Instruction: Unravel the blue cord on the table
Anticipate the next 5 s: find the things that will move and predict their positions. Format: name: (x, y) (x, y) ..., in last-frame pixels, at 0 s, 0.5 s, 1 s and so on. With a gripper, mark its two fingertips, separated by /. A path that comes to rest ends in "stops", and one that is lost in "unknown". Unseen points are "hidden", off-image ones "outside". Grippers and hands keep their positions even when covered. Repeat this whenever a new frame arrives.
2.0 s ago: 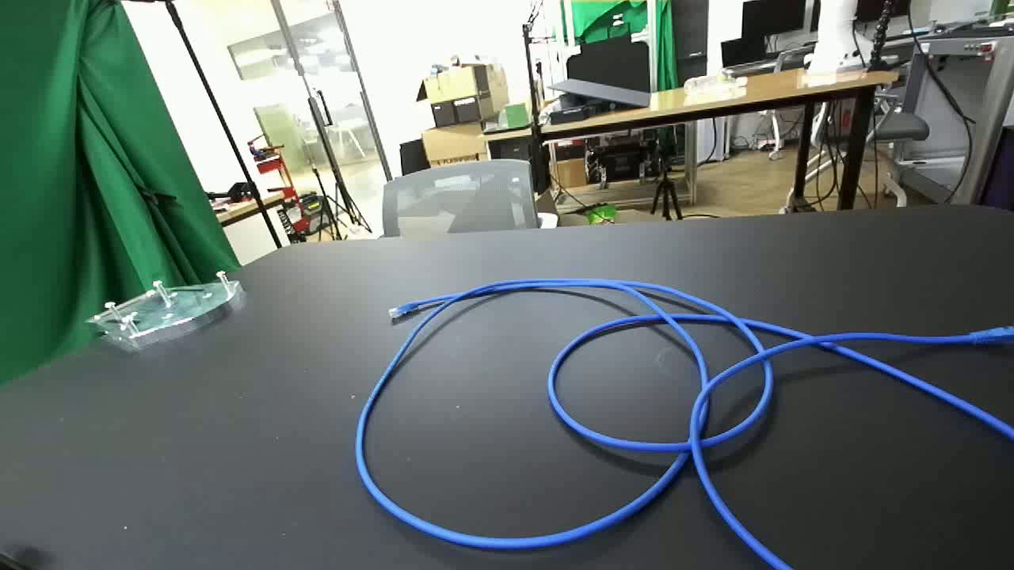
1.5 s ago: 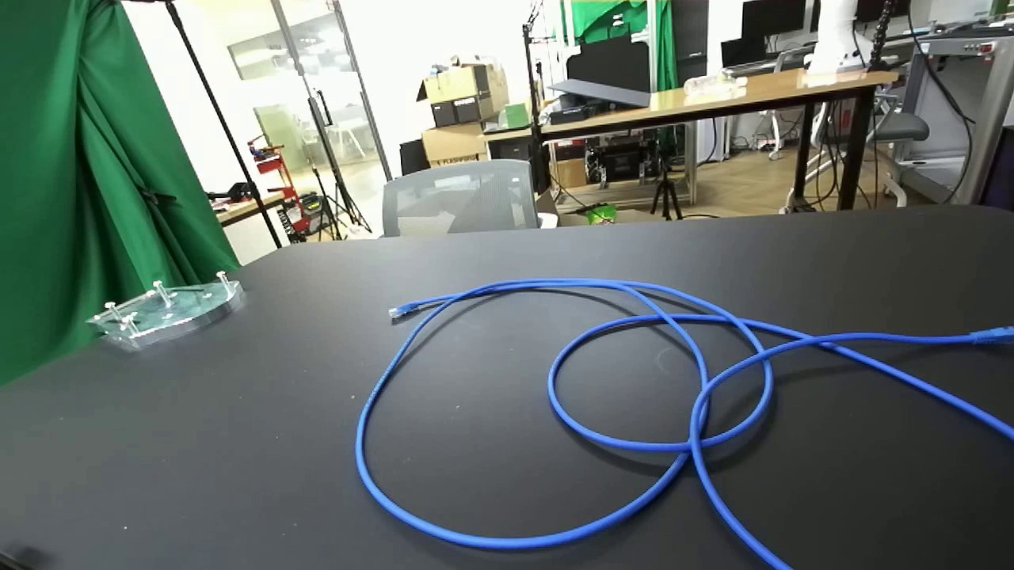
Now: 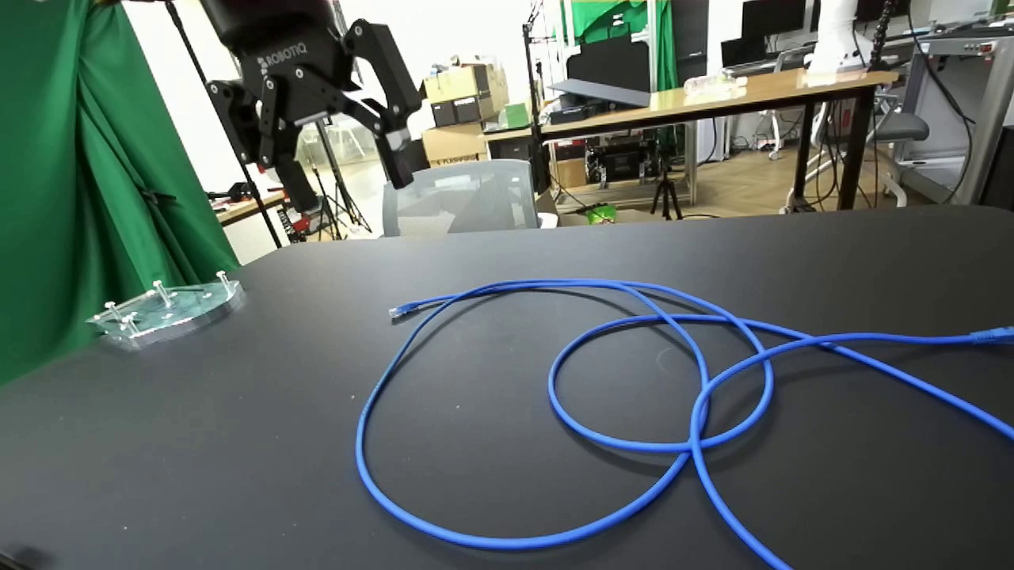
blue ethernet cord: (662, 402) (662, 402) (662, 402) (662, 402) (662, 401) (662, 401) (660, 394) (644, 381) (604, 363) (590, 364) (583, 370)
gripper: (402, 183)/(313, 205) (410, 204)/(333, 218) (445, 276)/(388, 282) (430, 329)/(380, 325) (430, 334)/(397, 329) (428, 333)/(421, 332) (428, 307)/(424, 307) (372, 241)/(368, 242) (311, 212)/(306, 213) (313, 259)/(308, 262) (288, 305)/(283, 308)

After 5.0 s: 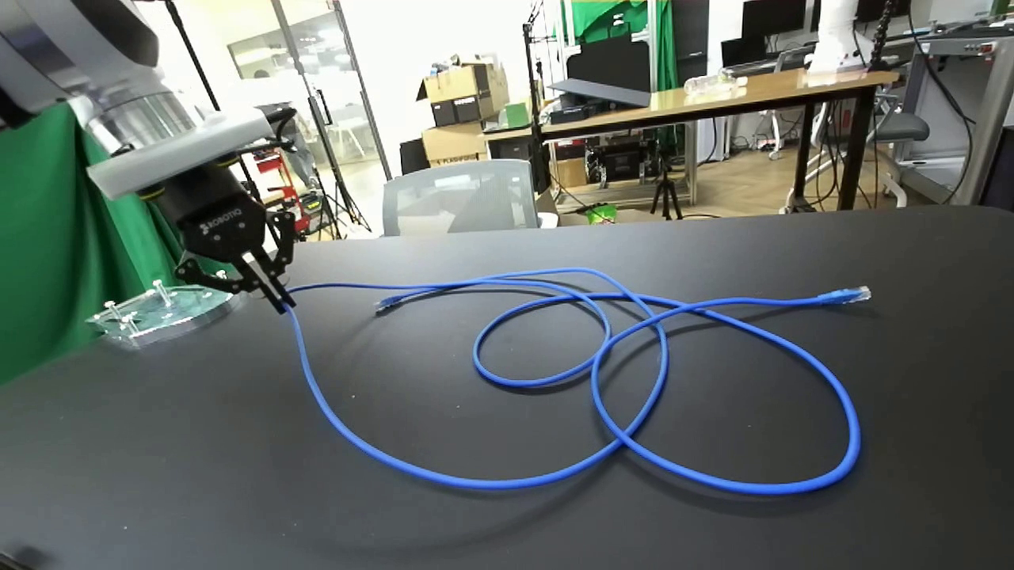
blue ethernet cord: (583, 370) (577, 381) (580, 380) (580, 380) (580, 380) (580, 380) (580, 380) (580, 380) (580, 378) (583, 364) (589, 344)
gripper: (288, 305)/(283, 308) (286, 330)/(257, 350) (372, 261)/(311, 303) (509, 194)/(438, 238) (513, 203)/(441, 242) (610, 216)/(535, 246) (639, 245)/(569, 270) (647, 257)/(586, 278) (639, 284)/(611, 293) (629, 275)/(625, 277) (629, 224)/(624, 226)

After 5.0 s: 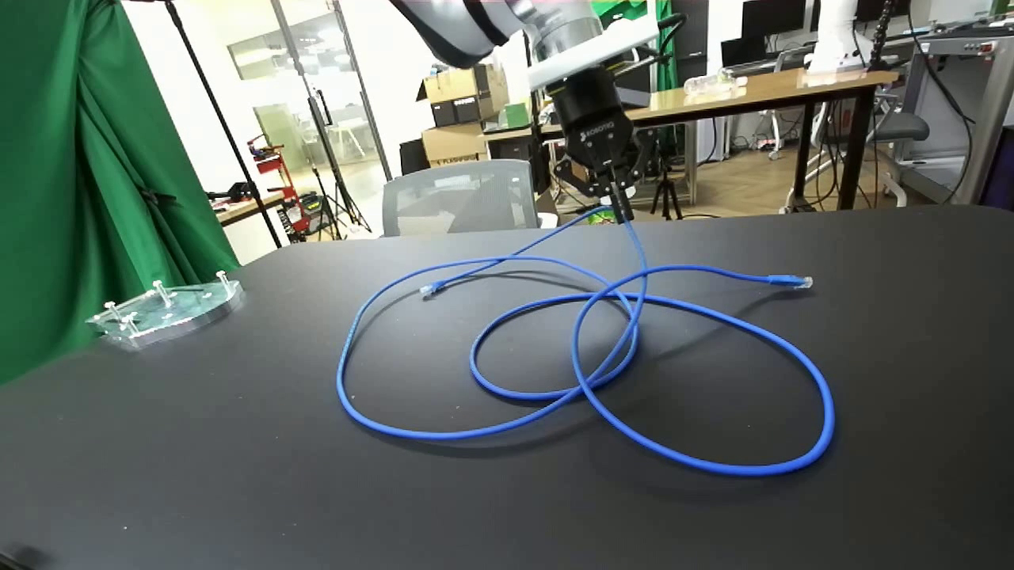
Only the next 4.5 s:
blue ethernet cord: (589, 344) (592, 334) (589, 337) (587, 351) (588, 354) (597, 354) (608, 364) stops
gripper: (629, 224)/(624, 226) (630, 190)/(625, 191) (607, 196)/(602, 196) (597, 289)/(593, 288) (593, 310)/(591, 307) (592, 331)/(591, 326) (593, 353)/(594, 348) (576, 368)/(582, 332) (545, 304)/(536, 269) (484, 273)/(452, 266)

